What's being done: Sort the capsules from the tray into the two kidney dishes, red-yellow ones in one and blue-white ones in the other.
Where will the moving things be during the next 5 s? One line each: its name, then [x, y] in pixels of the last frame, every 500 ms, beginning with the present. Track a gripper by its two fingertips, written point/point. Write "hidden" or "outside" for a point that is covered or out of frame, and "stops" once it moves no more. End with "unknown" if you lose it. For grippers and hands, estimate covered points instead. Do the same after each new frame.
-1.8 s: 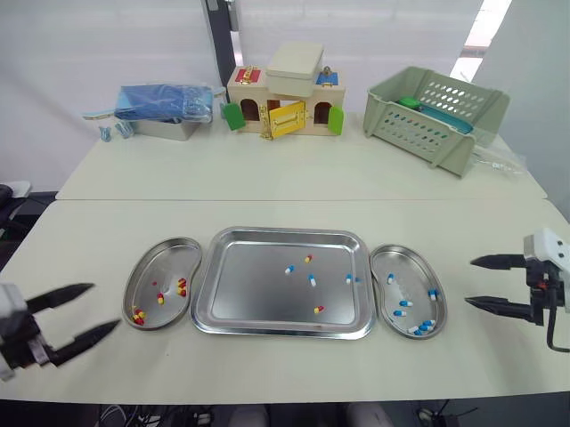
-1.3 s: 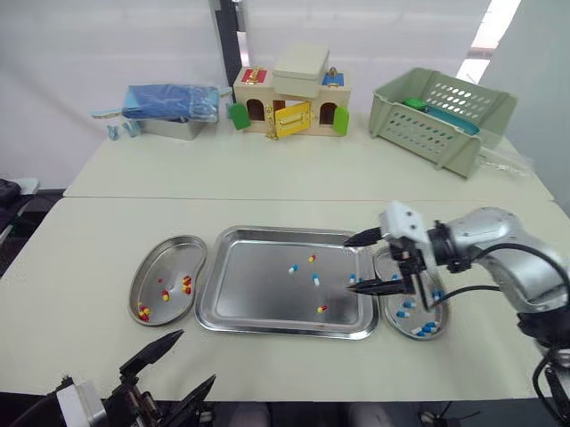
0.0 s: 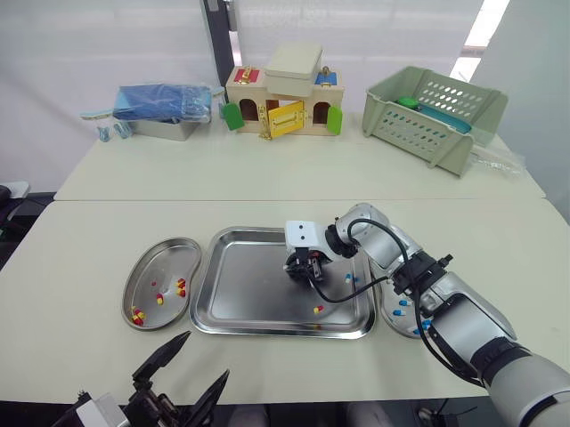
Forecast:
blue-white capsule: [288, 270] [314, 264] [378, 268] [414, 288] [413, 291] stops
left gripper: [191, 331]/[229, 369] [201, 334]/[235, 380] [226, 335]/[250, 395] [240, 332]/[260, 396] [239, 330]/[261, 393] [224, 322]/[248, 379] [152, 284]/[179, 325] [51, 262]/[86, 290] [45, 262]/[79, 289] [98, 265]/[123, 296] [200, 269]/[212, 309]
right gripper: [287, 265]/[289, 272] [313, 261]/[314, 267] [379, 266]/[379, 271] [414, 280]/[413, 291] [414, 272]/[411, 295] [422, 266]/[417, 300] [462, 272]/[458, 309] [497, 276]/[491, 315] [500, 282]/[492, 320] [473, 302]/[469, 348] [431, 331]/[431, 387]

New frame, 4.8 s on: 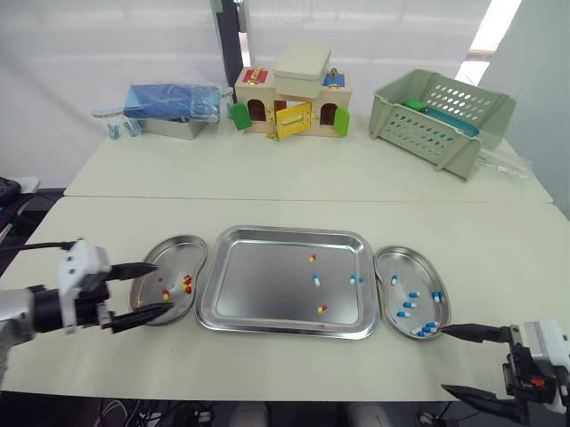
red-yellow capsule: [320, 310] [320, 310] [320, 310] [320, 310] [320, 307] [319, 303] [319, 299] [216, 275] hidden hidden hidden
left gripper: [159, 267]/[175, 304] [262, 272]/[269, 316] [310, 291]/[311, 320] [322, 299]/[322, 317] [324, 297]/[324, 311] [323, 296]/[322, 306] [322, 295]/[321, 302] [219, 273]/[218, 277] [177, 264]/[179, 268] [164, 261]/[176, 269] [153, 257]/[177, 272]
right gripper: [438, 329]/[441, 385] [420, 333]/[416, 390] [410, 333]/[403, 389] [409, 334]/[400, 389] [408, 337]/[400, 392] [405, 339]/[397, 395] [403, 342]/[395, 399] [396, 334]/[394, 394] [392, 328]/[391, 387] [399, 321]/[396, 377] [409, 314]/[403, 367]

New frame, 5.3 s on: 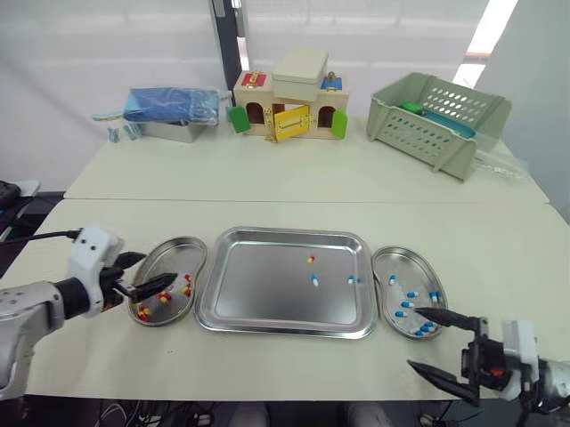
blue-white capsule: [314, 280] [314, 280] [314, 280] [314, 280] [314, 280] [314, 280] [312, 280] [311, 280] [322, 280] [380, 282] [426, 289]
left gripper: [147, 255]/[178, 274] [102, 264]/[136, 284] [58, 272]/[94, 294] [140, 300]/[169, 343] [188, 334]/[219, 384] [199, 330]/[231, 380] [201, 328]/[234, 377] [201, 328]/[234, 376] [203, 329]/[235, 378] [218, 330]/[243, 390] [229, 330]/[249, 395]
right gripper: [414, 310]/[407, 360] [453, 297]/[443, 340] [492, 285]/[480, 321] [477, 280]/[471, 318] [428, 269]/[422, 309] [353, 262]/[338, 293] [326, 270]/[314, 293] [313, 276]/[307, 289] [323, 278]/[321, 284] [381, 279]/[379, 285] [427, 285]/[424, 293]

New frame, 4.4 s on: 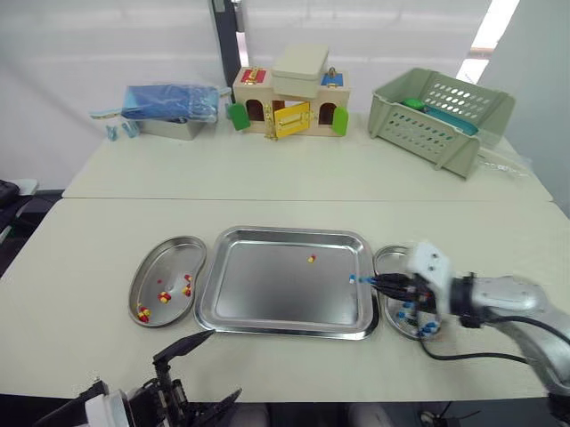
blue-white capsule: [370, 280] [417, 288] [426, 287] [427, 284] stops
left gripper: [216, 330]/[241, 389] [227, 330]/[248, 394] [177, 312]/[203, 366] [112, 291]/[144, 329] [47, 269]/[85, 293] [51, 272]/[87, 297] [154, 256]/[175, 290] [275, 240]/[291, 271] [302, 239]/[325, 267] [307, 245]/[328, 268] [309, 250]/[324, 265]
right gripper: [371, 278]/[370, 284] [417, 283]/[415, 291] [444, 282]/[440, 298] [466, 278]/[460, 305] [487, 274]/[480, 312] [482, 282]/[475, 322] [460, 313]/[453, 360] [432, 335]/[417, 385] [424, 338]/[407, 386] stops

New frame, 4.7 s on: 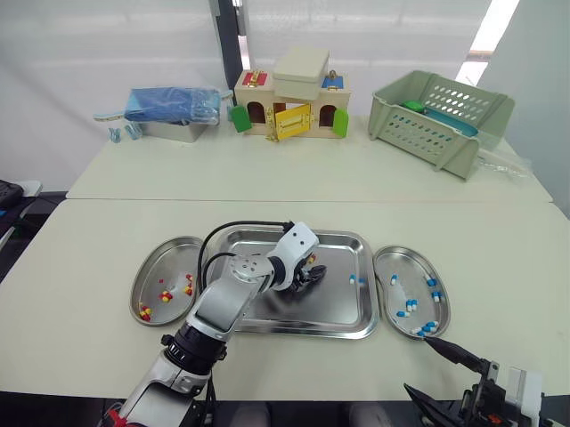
red-yellow capsule: [311, 258] hidden hidden hidden hidden hidden hidden [169, 286] stops
left gripper: [306, 247]/[326, 267] [310, 252]/[322, 264] [313, 256]/[319, 261] [272, 250]/[277, 254] [231, 245]/[235, 248] [189, 248]/[194, 251] [147, 259]/[161, 265] [102, 260]/[138, 272] [25, 277]/[67, 297] [77, 295]/[111, 328] [164, 312]/[185, 360]
right gripper: [423, 337]/[403, 383] [423, 336]/[403, 383] [423, 334]/[403, 382] [416, 330]/[402, 382] [409, 326]/[400, 382] [401, 320]/[398, 379] [408, 310]/[406, 366] [438, 294]/[431, 344] [494, 274]/[477, 309] [477, 261]/[465, 298] [440, 251]/[438, 294]

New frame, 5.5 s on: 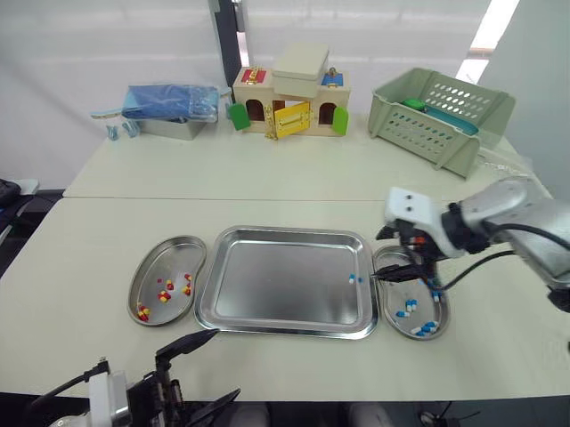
right gripper: [375, 238]/[371, 276] [351, 260]/[354, 285] [343, 268]/[349, 287] [344, 270]/[349, 285] [346, 272]/[349, 283] [346, 273]/[349, 284] [346, 273]/[350, 286] [346, 272]/[351, 289] [346, 274]/[350, 287] [346, 277]/[349, 284] [346, 278]/[348, 283]

